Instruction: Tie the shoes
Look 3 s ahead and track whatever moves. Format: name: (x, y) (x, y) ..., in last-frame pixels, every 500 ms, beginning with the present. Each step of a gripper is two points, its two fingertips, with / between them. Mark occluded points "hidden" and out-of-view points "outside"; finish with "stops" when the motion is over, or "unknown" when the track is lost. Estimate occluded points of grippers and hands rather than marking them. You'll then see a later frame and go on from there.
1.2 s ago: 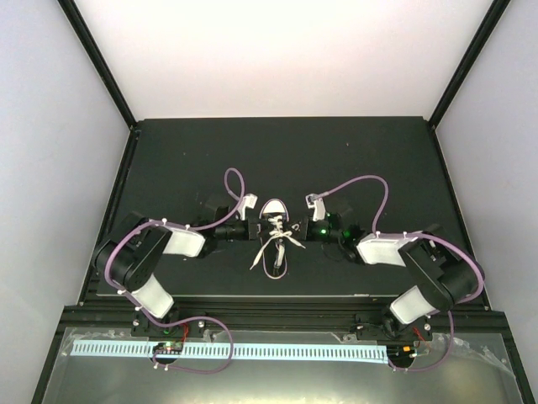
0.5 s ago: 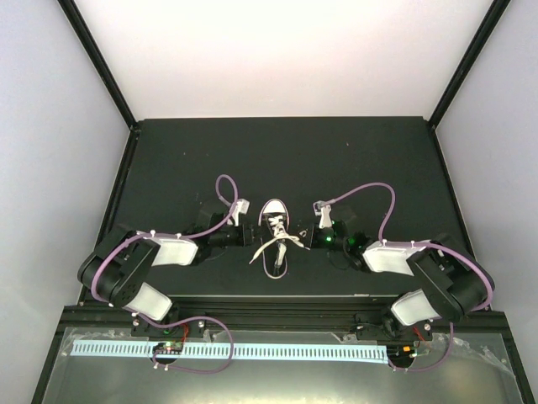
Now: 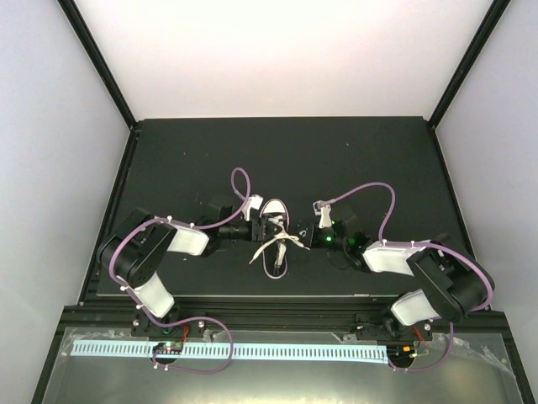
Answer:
left gripper: (280, 226)/(278, 233) (280, 229)/(279, 232) (265, 233)/(265, 236) (259, 237)/(259, 242) (254, 230)/(254, 242) (250, 195)/(247, 210) (199, 191)/(198, 206)
right gripper: (298, 232)/(298, 237) (298, 232)/(298, 237) (302, 234)/(302, 237) (304, 237)/(304, 242) (304, 229)/(304, 239) (311, 193)/(313, 207) (373, 186)/(368, 202)

